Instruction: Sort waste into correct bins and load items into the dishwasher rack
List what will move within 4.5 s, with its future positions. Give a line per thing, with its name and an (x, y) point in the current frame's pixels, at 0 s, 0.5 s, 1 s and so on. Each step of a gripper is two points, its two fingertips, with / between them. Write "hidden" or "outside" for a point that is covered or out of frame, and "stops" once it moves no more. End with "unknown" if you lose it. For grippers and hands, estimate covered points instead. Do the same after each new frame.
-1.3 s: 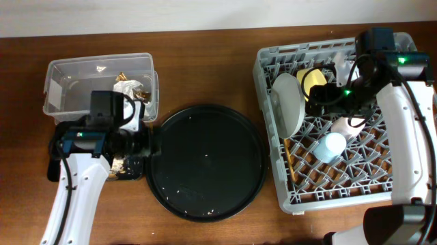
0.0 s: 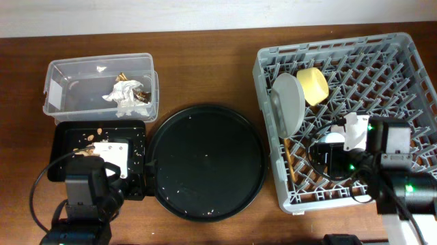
robot's right gripper: (312, 150)/(349, 148) (309, 147)/(349, 139) (302, 150)/(338, 145) stops

